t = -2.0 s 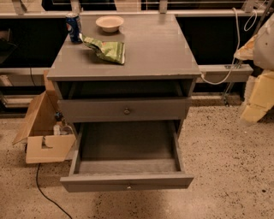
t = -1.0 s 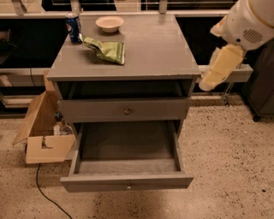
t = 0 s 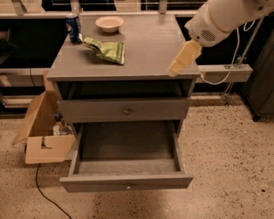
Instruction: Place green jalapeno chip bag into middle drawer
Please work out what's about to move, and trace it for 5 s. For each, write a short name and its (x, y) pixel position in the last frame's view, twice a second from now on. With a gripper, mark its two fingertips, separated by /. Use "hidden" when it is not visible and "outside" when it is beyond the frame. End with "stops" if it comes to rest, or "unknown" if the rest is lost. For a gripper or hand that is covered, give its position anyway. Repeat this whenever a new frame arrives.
robot gripper with yellow fingers: (170, 75)/(170, 67) (151, 72)/(151, 64) (139, 70)/(139, 61) (130, 67)/(131, 59) (121, 65)/(122, 56) (112, 64)/(114, 54) (107, 63)/(109, 53) (104, 62)/(106, 51) (102, 61)/(104, 50) (101, 59)/(104, 49) (104, 54)/(105, 47)

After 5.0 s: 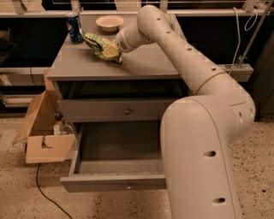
green jalapeno chip bag: (103, 48) (109, 42) (119, 42) (124, 47) (122, 58) (118, 88) (117, 100) (114, 118) (110, 136) (108, 141) (107, 145)
robot gripper with yellow fingers: (104, 54)/(105, 47) (114, 48)/(116, 41) (125, 47)/(127, 41) (131, 54)/(133, 46) (130, 64)/(132, 56) (127, 92)/(128, 83) (126, 104)/(128, 94) (122, 121)/(123, 112) (118, 139)/(119, 130) (114, 144)/(115, 136) (112, 148)/(113, 140)

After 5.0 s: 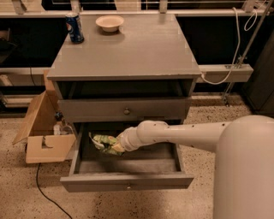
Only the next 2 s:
green jalapeno chip bag: (107, 145) (109, 148) (110, 151) (111, 153) (111, 156)
robot gripper with yellow fingers: (112, 148)/(113, 140) (113, 151)/(115, 144) (114, 153)/(116, 145) (115, 155)/(117, 144) (115, 156)/(118, 142)

